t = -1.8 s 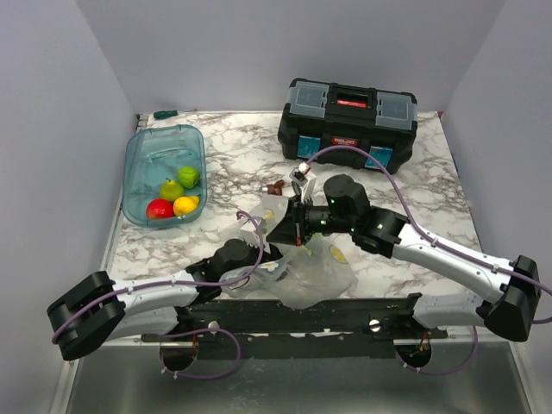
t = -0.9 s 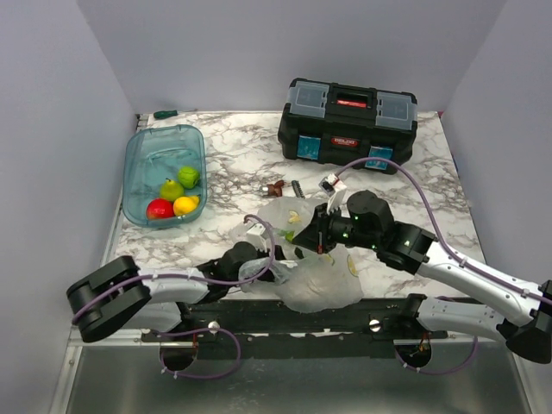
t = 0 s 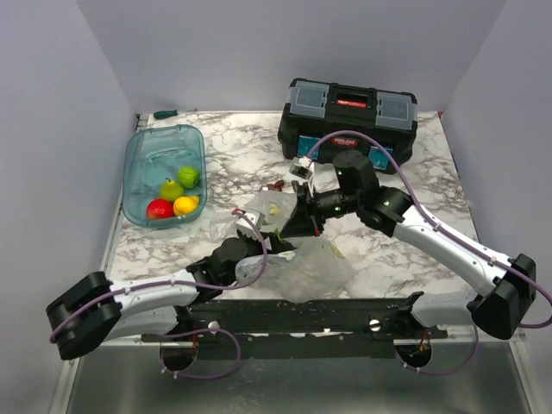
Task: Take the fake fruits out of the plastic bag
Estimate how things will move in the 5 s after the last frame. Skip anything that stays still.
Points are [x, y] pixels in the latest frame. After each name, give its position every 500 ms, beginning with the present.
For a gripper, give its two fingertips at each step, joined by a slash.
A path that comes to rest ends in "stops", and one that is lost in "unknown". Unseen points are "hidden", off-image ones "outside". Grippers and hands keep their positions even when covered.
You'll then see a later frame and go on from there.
translucent plastic bag: [292, 250] [304, 254] [305, 257] [306, 260] [300, 255] [291, 249] [283, 243] stops
light green starfruit: [285, 233] hidden hidden hidden hidden hidden [271, 230] [275, 226] [282, 223] hidden hidden
robot's left gripper: [270, 234]/[291, 242] [280, 238]/[303, 247] [277, 240]/[300, 248] [272, 240]/[294, 250] [263, 224]/[284, 229] [256, 231]/[274, 236] [263, 236]/[279, 242] [281, 232]/[297, 241] [290, 226]/[307, 234] [296, 233]/[311, 240] [292, 238]/[306, 244]
robot's right gripper: [280, 235]/[280, 235] [283, 243]/[283, 243] [288, 239]/[288, 239] [306, 264]/[329, 254] [322, 267]/[337, 260] [283, 227]/[283, 227] [304, 252]/[304, 252] stops

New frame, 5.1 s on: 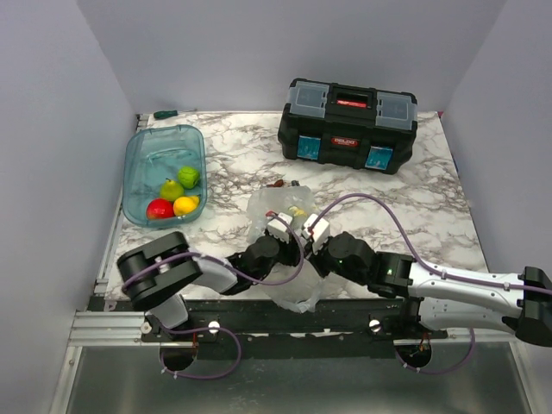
translucent plastic bag: [285, 245] [288, 241] [293, 235] [300, 230] [314, 225] [312, 229] [308, 235] [314, 239] stops
dark green avocado: hidden [291, 246] [280, 262] [275, 266] [248, 234] [208, 214] hidden hidden [150, 183] [149, 187] [147, 190]
light green starfruit: hidden [287, 223] [291, 222] [301, 217] [326, 214] [324, 216] [317, 221] [316, 227] stops
robot's left gripper: [292, 238]/[305, 244] [285, 247]/[297, 255] [276, 263]/[283, 273] [274, 272]/[277, 285] [243, 231]/[255, 240] [200, 225]/[218, 224] [160, 193]/[178, 187] [144, 183]/[160, 178] [143, 187]/[158, 183] [142, 197]/[157, 194] [139, 201]/[160, 196]
robot's right gripper: [303, 252]/[303, 252] [311, 246]/[311, 246] [320, 235]/[320, 235] [333, 228]/[333, 228] [343, 226]/[343, 226] [341, 228]/[341, 228] [337, 233]/[337, 233] stops

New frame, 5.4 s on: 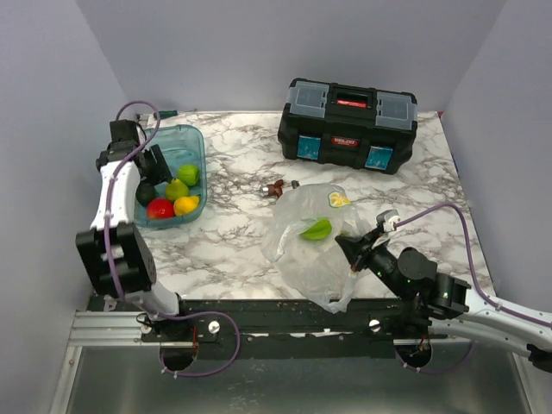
translucent plastic bag: [313, 243] [306, 247] [303, 252] [296, 259] [290, 259] [285, 257] [271, 263] [278, 266] [287, 260] [290, 254] [291, 252]
light green starfruit: [317, 230] [310, 230] [305, 231] hidden hidden [298, 231] hidden [298, 240] [299, 234] [296, 232] [294, 232]
robot's left gripper: [151, 188]/[170, 180] [258, 216]/[270, 223] [309, 263]/[315, 277] [291, 262]/[301, 272] [277, 251]/[293, 259] [267, 250]/[285, 255] [269, 252]/[287, 257] [256, 252]/[279, 255] [268, 249]/[289, 253] [270, 246]/[291, 251] [270, 245]/[291, 250]
robot's right gripper: [336, 236]/[336, 236] [329, 241]/[329, 241] [322, 249]/[322, 249] [312, 258]/[312, 258] [295, 262]/[295, 262] [295, 261]/[295, 261] [275, 262]/[275, 262] [285, 277]/[285, 277] [300, 271]/[318, 262] [293, 248]/[325, 241] [318, 240]/[330, 238]

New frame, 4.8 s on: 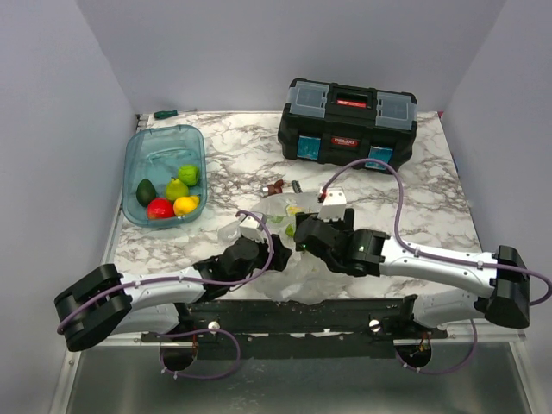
translucent plastic bag: [292, 250] [290, 253] [289, 256] [294, 256] [298, 256] [301, 257] [302, 258] [300, 257] [297, 257] [294, 259] [291, 260]
light green starfruit: [295, 230] [293, 235] [292, 239] [295, 238] [298, 238] [298, 237] [298, 237] [298, 238] [298, 239] [293, 243] [293, 243]
robot's left gripper: [270, 245]/[291, 250] [270, 244]/[291, 250] [271, 243]/[291, 249] [279, 238]/[303, 245] [287, 240]/[297, 244] [277, 244]/[286, 247] [279, 249]/[289, 254] [281, 249]/[291, 253] [277, 247]/[292, 254] [271, 240]/[290, 243] [275, 242]/[296, 236]
robot's right gripper: [302, 231]/[334, 228] [311, 241]/[311, 241] [302, 257]/[302, 257] [300, 260]/[300, 260] [305, 258]/[305, 258] [322, 259]/[323, 259] [304, 241]/[331, 237] [307, 230]/[333, 223] [309, 234]/[309, 234] [299, 237]/[299, 237] [298, 240]/[298, 240]

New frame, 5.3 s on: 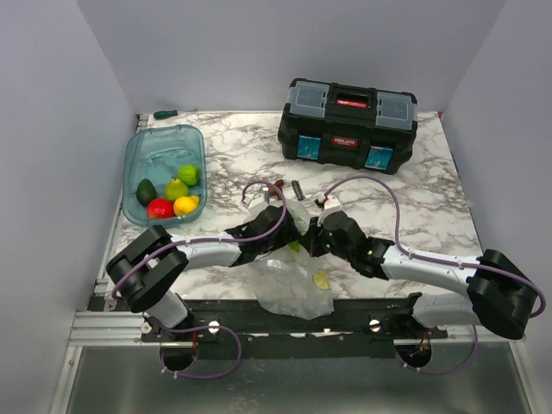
translucent plastic bag: [290, 261] [290, 263] [289, 266] [295, 264] [291, 271] [295, 270] [285, 247] [285, 244] [283, 251] stops
light green starfruit: [293, 243] [294, 243] [295, 243] [299, 241] [291, 246] [297, 248] [283, 228] [280, 231] [276, 236] [276, 234] [282, 232]
robot's left gripper: [281, 241]/[301, 231] [292, 239]/[300, 232] [286, 243]/[293, 240] [280, 241]/[287, 242] [277, 251]/[285, 255] [293, 271]/[299, 280] [296, 282]/[302, 290] [289, 273]/[299, 286] [273, 249]/[286, 264] [266, 247]/[284, 259] [267, 243]/[284, 253]
robot's right gripper: [299, 241]/[299, 241] [300, 244]/[300, 244] [305, 246]/[305, 246] [313, 243]/[313, 243] [303, 248]/[306, 247] [315, 255]/[322, 254] [299, 218]/[299, 218] [300, 229]/[300, 229] [296, 231]/[298, 230] [286, 243]/[311, 235] [312, 261]/[318, 259]

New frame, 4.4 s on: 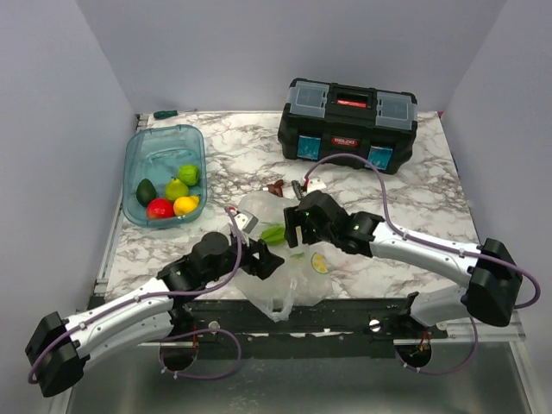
translucent plastic bag: [282, 254] [288, 251] [279, 245] [281, 242] [283, 241] [283, 240] [284, 238] [303, 227] [330, 217] [362, 222] [359, 227]
light green starfruit: [274, 235] [283, 233] [283, 228] [292, 221] [295, 220] [287, 220] [280, 228] [271, 241] [257, 226] [224, 214] [212, 201]
robot's left gripper: [266, 247]/[283, 259] [267, 244]/[284, 254] [270, 229]/[291, 239] [271, 216]/[295, 226] [279, 220]/[296, 228] [279, 218]/[292, 224] [274, 224]/[286, 230] [265, 244]/[276, 251] [254, 225]/[265, 234] [218, 215]/[232, 222] [205, 208]/[221, 211]
robot's right gripper: [286, 236]/[310, 228] [312, 263]/[321, 260] [307, 254]/[307, 254] [304, 255]/[304, 255] [306, 255]/[306, 255] [306, 255]/[306, 255] [307, 256]/[307, 256] [319, 242]/[319, 242] [339, 240]/[339, 240] [367, 249]/[375, 253] [352, 233]/[381, 243]

